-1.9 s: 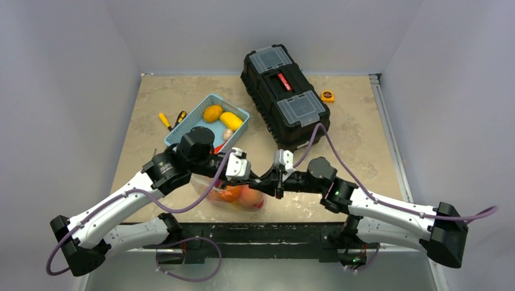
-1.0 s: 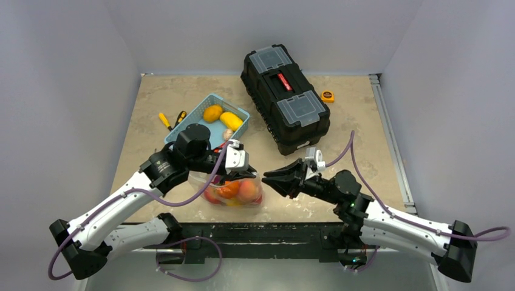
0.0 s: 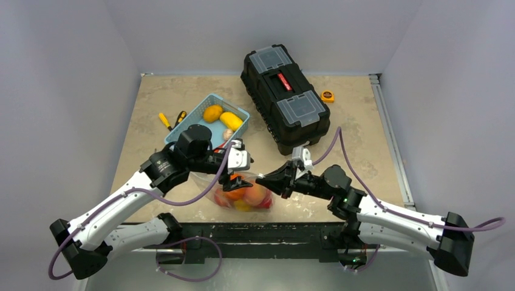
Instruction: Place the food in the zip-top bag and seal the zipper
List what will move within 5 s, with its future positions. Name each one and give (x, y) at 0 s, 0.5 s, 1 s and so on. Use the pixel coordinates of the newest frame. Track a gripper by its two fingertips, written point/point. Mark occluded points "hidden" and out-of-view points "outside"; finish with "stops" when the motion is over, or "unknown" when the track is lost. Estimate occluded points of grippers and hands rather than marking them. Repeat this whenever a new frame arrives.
robot's left gripper: (253, 162)/(253, 184) (250, 174)/(250, 175) (250, 175)/(250, 176) (251, 175)/(251, 176) (252, 175)/(252, 176) (252, 176)/(252, 177) (252, 176)/(252, 177) (252, 182)/(252, 183) (251, 183)/(251, 184) (252, 181)/(251, 182) (255, 172)/(253, 186)
robot's right gripper: (256, 180)/(256, 179) (259, 185)/(262, 177) (257, 172)/(265, 159) (262, 175)/(270, 165) (262, 178)/(266, 172) (265, 176)/(267, 173) (262, 178)/(263, 176) (256, 174)/(257, 172) (256, 182)/(261, 170) (264, 188)/(271, 175) (264, 183)/(265, 182)

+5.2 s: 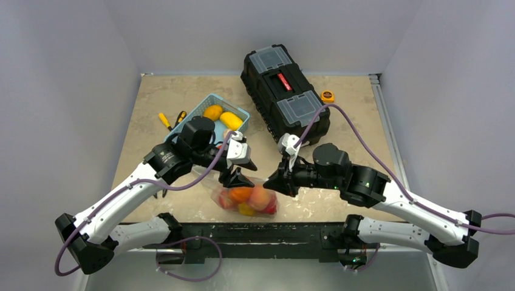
robot's left gripper: (257, 170)/(255, 185) (256, 179)/(256, 180) (256, 180)/(256, 181) (256, 180)/(256, 181) (256, 180)/(256, 182) (257, 178)/(256, 179) (257, 178)/(256, 179) (257, 178)/(256, 179) (256, 179)/(256, 180) (255, 181)/(255, 182) (252, 184)/(252, 185)
robot's right gripper: (264, 183)/(265, 182) (262, 184)/(267, 174) (261, 182)/(267, 173) (261, 181)/(263, 178) (256, 183)/(261, 174) (262, 179)/(265, 173) (263, 179)/(266, 174) (264, 178)/(267, 173) (264, 178)/(266, 175) (257, 178)/(258, 176) (248, 182)/(250, 178)

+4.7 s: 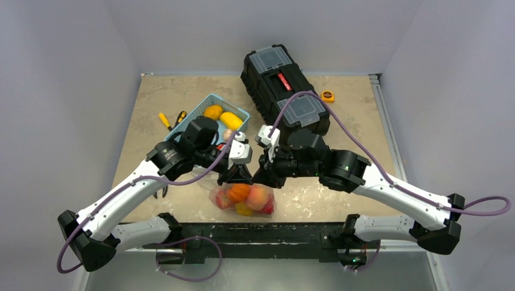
clear zip-top bag of toy food: (239, 195) (240, 195) (241, 195) (242, 194) (244, 193) (245, 189) (246, 187) (250, 187) (255, 184) (258, 183) (247, 188)
robot's left gripper: (254, 182)/(254, 183) (254, 182)/(253, 184) (255, 181)/(255, 182) (257, 174)/(254, 187) (262, 168)/(259, 184) (261, 174)/(261, 175) (247, 169)/(247, 170) (229, 179)/(229, 181) (218, 180)/(219, 182) (213, 177)/(217, 185) (185, 141)/(201, 154)
robot's right gripper: (252, 178)/(253, 177) (253, 187)/(257, 176) (261, 184)/(263, 180) (262, 178)/(262, 178) (263, 178)/(263, 177) (263, 174)/(263, 173) (271, 160)/(272, 160) (281, 158)/(281, 158) (290, 157)/(291, 157) (294, 158)/(295, 158) (277, 160)/(278, 160)

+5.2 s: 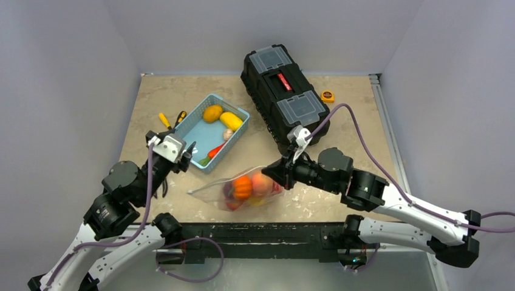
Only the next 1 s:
clear zip-top bag of toy food: (242, 190) (247, 198) (262, 186)
robot's right gripper: (262, 170)/(262, 169) (263, 157)/(264, 157) (293, 164)/(294, 164)

